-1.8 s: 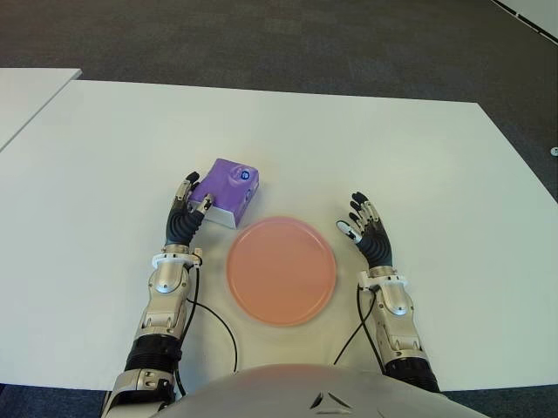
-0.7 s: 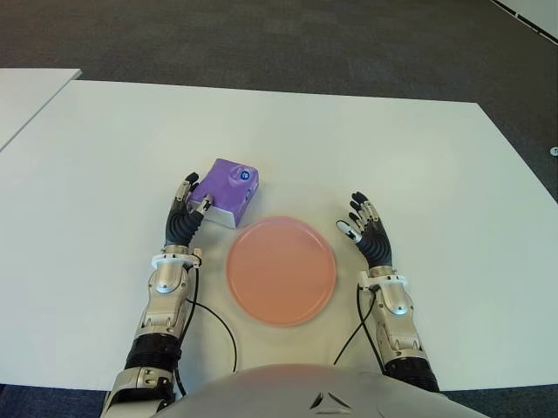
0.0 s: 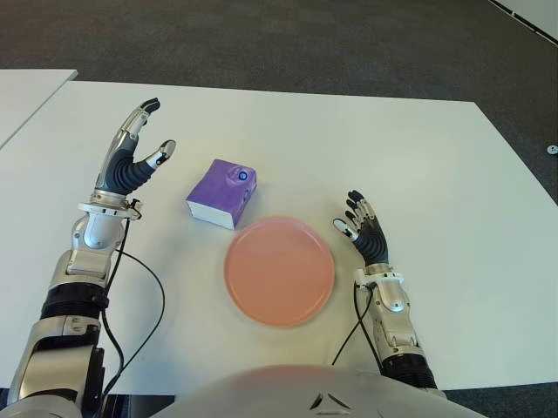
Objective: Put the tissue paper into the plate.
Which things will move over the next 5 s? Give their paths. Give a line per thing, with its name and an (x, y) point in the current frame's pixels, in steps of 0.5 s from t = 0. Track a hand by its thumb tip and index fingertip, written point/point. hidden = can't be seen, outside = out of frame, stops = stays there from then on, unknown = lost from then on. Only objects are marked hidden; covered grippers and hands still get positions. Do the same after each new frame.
left robot hand: (173, 143)/(158, 101) (193, 147)/(188, 104) (214, 161)/(215, 118) (229, 195)/(243, 156) (235, 214)/(256, 180) (231, 222)/(253, 191) (218, 212)/(241, 182) (209, 198)/(231, 167) (203, 185)/(222, 152) (202, 186)/(221, 152) (200, 201)/(219, 169)
right robot hand: (335, 221)/(350, 193) (334, 219)/(350, 192) (333, 218)/(349, 191) (332, 216)/(347, 190) (332, 216)/(345, 189) (331, 217)/(344, 189) (330, 216)/(344, 189) (330, 214)/(343, 187) (328, 210)/(338, 184) stops

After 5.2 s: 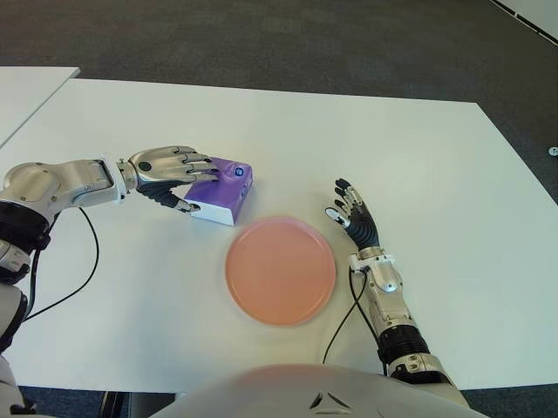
purple tissue pack: (219, 192) (221, 189) (224, 187) (226, 186) (226, 186) (226, 186) (226, 186) (231, 180) stops
left robot hand: (200, 208)/(218, 178) (205, 208)/(222, 178) (210, 204)/(227, 174) (217, 198)/(234, 167) (218, 196)/(236, 165) (219, 198)/(237, 167) (221, 204)/(238, 174) (228, 202)/(241, 172) stops

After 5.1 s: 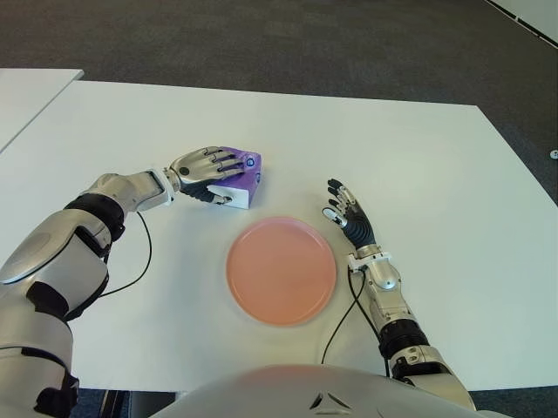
purple tissue pack: (235, 178) (236, 177) (237, 175) (238, 175) (238, 175) (239, 175) (242, 176) (243, 177) (243, 177) (240, 176) (237, 157)
left robot hand: (231, 199)/(244, 171) (234, 201)/(245, 171) (237, 202)/(246, 171) (238, 203)/(248, 172) (239, 203)/(247, 172) (240, 203)/(248, 170) (246, 202)/(251, 165) (248, 201)/(252, 164) (249, 201)/(252, 163) (247, 198)/(249, 161) (245, 181)/(242, 141)

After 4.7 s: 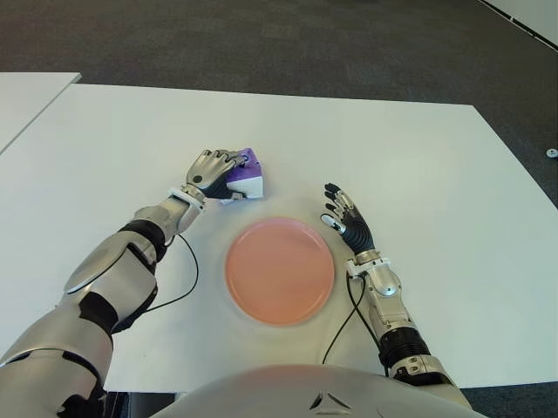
purple tissue pack: (238, 175) (236, 145) (234, 119) (241, 123) (271, 184) (274, 210) (277, 237) (279, 258) (276, 259) (271, 260) (267, 260)
left robot hand: (246, 196)/(248, 159) (245, 171)/(239, 128) (244, 150)/(232, 102) (250, 158)/(241, 105) (269, 220)/(273, 161) (271, 242)/(281, 188) (272, 264)/(288, 215) (272, 282)/(295, 237) (268, 284)/(295, 238) (262, 290)/(293, 238) (263, 292)/(297, 234)
right robot hand: (322, 217)/(326, 185) (322, 216)/(327, 185) (322, 216)/(327, 185) (322, 217)/(327, 185) (322, 217)/(327, 185) (324, 215)/(332, 185) (327, 214)/(337, 185) stops

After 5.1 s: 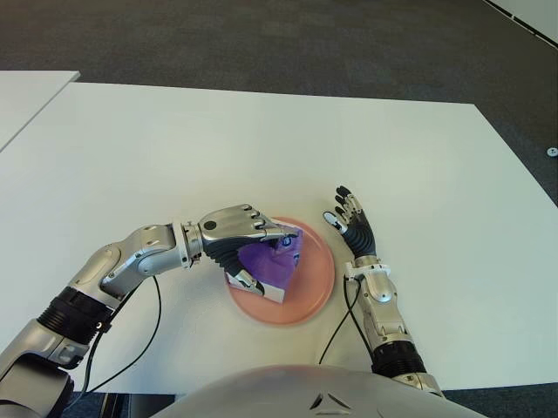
purple tissue pack: (267, 259) (268, 255) (267, 249) (267, 243) stops
pink round plate: (281, 271) (281, 266) (280, 262) (280, 257) stops
left robot hand: (263, 292)/(298, 233) (268, 288)/(299, 229) (261, 265)/(289, 207) (254, 242)/(279, 185) (196, 157)/(247, 116) (118, 99)/(179, 75) (141, 127)/(178, 106) (191, 164)/(206, 140) (208, 175)/(212, 153) (226, 185)/(218, 166) (228, 187)/(217, 167)

